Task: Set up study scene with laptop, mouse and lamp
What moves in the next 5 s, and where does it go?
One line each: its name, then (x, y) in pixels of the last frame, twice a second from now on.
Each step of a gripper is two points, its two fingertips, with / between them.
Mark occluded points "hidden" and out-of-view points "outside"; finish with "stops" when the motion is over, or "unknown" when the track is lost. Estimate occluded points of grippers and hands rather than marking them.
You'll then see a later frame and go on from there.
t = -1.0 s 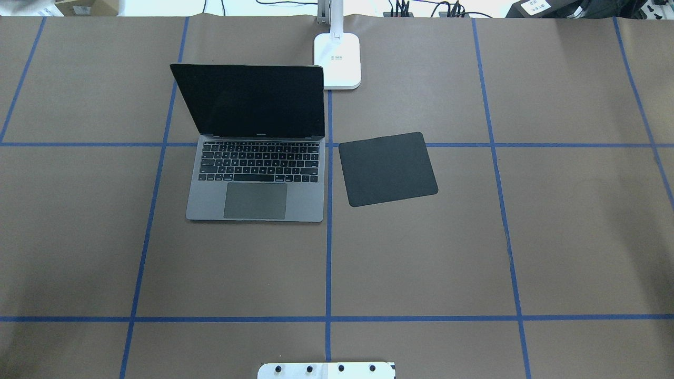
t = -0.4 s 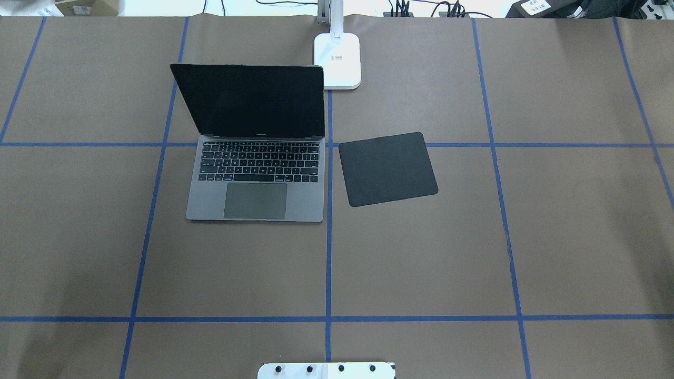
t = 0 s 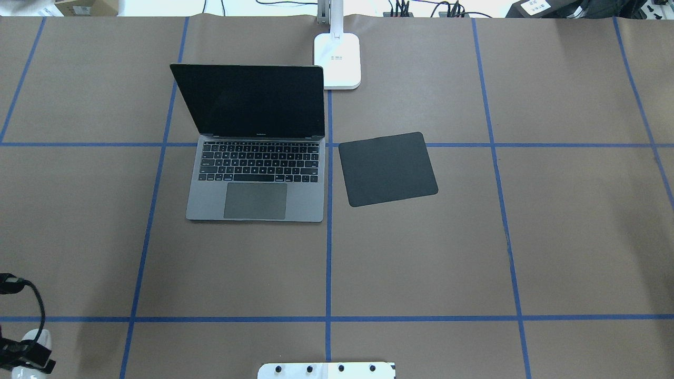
white computer mouse: (31, 362) (114, 314) (207, 266) (297, 219) (352, 189) (369, 167) (367, 161) (362, 164) stops
robot's left gripper: (28, 366)/(55, 366) (109, 316)/(137, 314) (200, 269)/(229, 266) (284, 223)/(312, 221) (343, 191)/(370, 188) (356, 169)/(381, 166) (355, 162)/(381, 159) (351, 160)/(390, 156) (342, 163)/(381, 159) (262, 169)/(303, 172) (129, 170)/(171, 182)

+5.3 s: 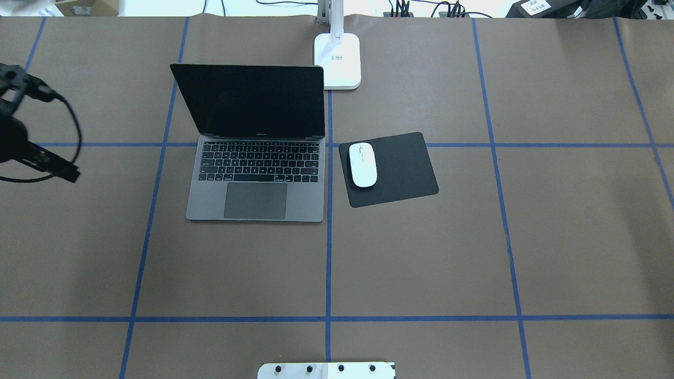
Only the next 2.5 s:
robot's left gripper: (34, 159)/(75, 177) outside outside stops

